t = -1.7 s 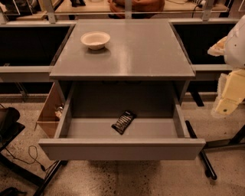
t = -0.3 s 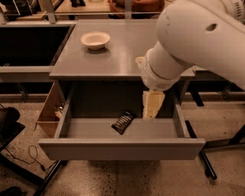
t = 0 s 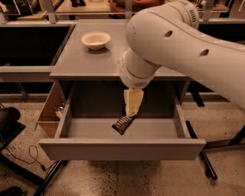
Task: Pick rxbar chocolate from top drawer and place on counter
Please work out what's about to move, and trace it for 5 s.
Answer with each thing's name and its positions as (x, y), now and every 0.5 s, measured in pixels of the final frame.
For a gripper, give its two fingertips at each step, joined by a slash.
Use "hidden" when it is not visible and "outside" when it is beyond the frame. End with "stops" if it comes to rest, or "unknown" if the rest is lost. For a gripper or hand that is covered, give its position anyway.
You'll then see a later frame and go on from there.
robot gripper with yellow fingers: (131, 116)/(116, 60) (130, 118)/(112, 63) (132, 118)/(107, 71) (135, 117)/(101, 82) (139, 118)/(101, 91) (141, 122)/(104, 98) (138, 128)/(105, 103) (134, 133)/(104, 110) (130, 134)/(104, 115) (126, 133)/(106, 118) (119, 129)/(115, 125)

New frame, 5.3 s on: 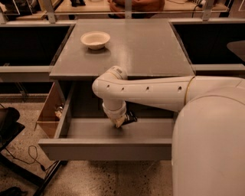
black rxbar chocolate bar: (125, 119) (130, 116) (137, 106) (149, 80) (158, 50) (156, 33) (146, 35) (140, 53) (138, 57) stops
robot gripper with yellow fingers: (118, 127)/(116, 124) (122, 124)/(120, 121) (128, 116)/(126, 113) (140, 91)/(137, 88) (148, 62)/(144, 59) (148, 45)/(143, 43) (141, 44)/(137, 42) (135, 59)/(131, 57) (134, 62)/(130, 60) (141, 62)/(122, 54) (149, 62)/(115, 49)

